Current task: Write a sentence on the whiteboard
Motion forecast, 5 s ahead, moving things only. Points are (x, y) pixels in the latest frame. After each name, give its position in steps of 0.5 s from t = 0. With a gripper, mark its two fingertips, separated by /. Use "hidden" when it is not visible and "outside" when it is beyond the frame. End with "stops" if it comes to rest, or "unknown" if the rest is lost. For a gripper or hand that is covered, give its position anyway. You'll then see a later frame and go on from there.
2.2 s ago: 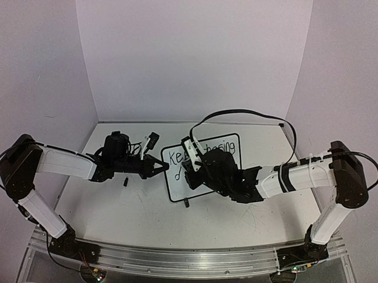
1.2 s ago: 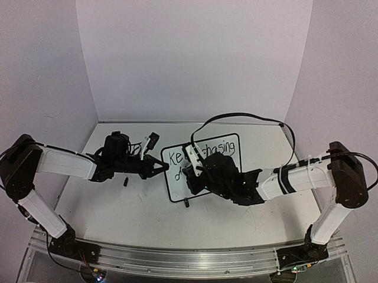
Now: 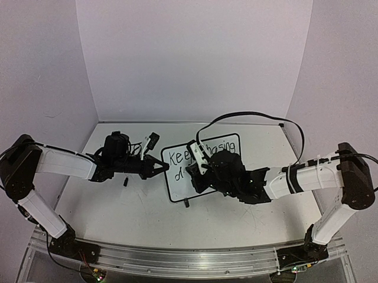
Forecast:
white marker pen: (191, 166) (190, 166) (189, 168) (190, 170) (191, 171) (191, 169) (192, 166) (195, 164) (196, 166) (198, 165) (198, 164)
right gripper: (187, 167)/(185, 170) (186, 168)/(184, 170) (185, 169)/(184, 172) (186, 171)/(185, 174) (187, 173)/(185, 175) (187, 171)/(186, 173) (188, 167)/(187, 170) (191, 166)/(189, 169) (191, 169)/(190, 171) (193, 167)/(192, 169) (194, 166)/(193, 168)

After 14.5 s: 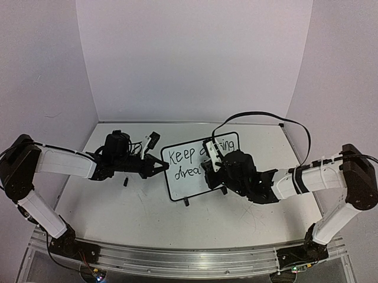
white marker pen: (206, 161) (205, 163) (205, 165) (206, 163) (208, 160) (209, 160) (210, 161) (211, 162) (212, 160) (213, 157) (216, 157)
right gripper: (201, 163)/(200, 165) (201, 165)/(200, 168) (201, 166)/(200, 169) (202, 165)/(201, 167) (204, 162)/(203, 165) (206, 162)/(204, 164) (207, 163)/(205, 165) (208, 164)/(207, 166) (208, 162)/(207, 165) (210, 159)/(208, 161) (212, 158)/(211, 160)

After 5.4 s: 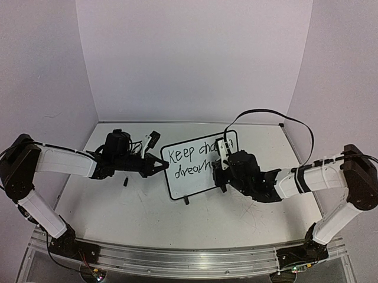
white marker pen: (216, 160) (220, 157) (223, 154) (221, 154) (219, 155) (220, 156) (221, 159) (220, 161) (223, 160) (226, 159) (230, 157)
right gripper: (213, 162)/(211, 164) (216, 158)/(215, 161) (218, 156)/(217, 158) (216, 156)/(216, 158) (214, 157)/(213, 159) (215, 157)/(214, 160) (217, 161)/(216, 163) (216, 163)/(214, 165) (219, 162)/(218, 164) (222, 160)/(221, 163) (225, 159)/(224, 162)

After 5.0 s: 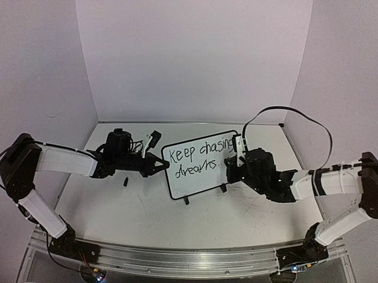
white marker pen: (230, 157) (234, 155) (238, 153) (241, 151) (240, 150) (228, 142) (186, 140) (167, 141) (167, 143) (166, 144) (161, 148)
black marker cap: (126, 182) (126, 182) (126, 182) (126, 182) hidden hidden (145, 154) (150, 162) (151, 163) (151, 164) (150, 166)
left gripper: (169, 163)/(169, 166) (155, 166)/(153, 169) (141, 169)/(138, 172) (128, 173)/(124, 175) (127, 179)/(123, 180) (126, 169)/(123, 171) (146, 156)/(145, 160) (150, 164)/(149, 168) (151, 165)/(150, 169) stops
right gripper: (225, 159)/(224, 162) (229, 157)/(228, 159) (232, 154)/(232, 157) (235, 152)/(235, 155) (234, 152)/(232, 154) (222, 144)/(220, 147) (179, 144)/(177, 147) (161, 146)/(159, 149) (160, 147)/(159, 150) (159, 149)/(158, 152) (155, 153)/(153, 156)

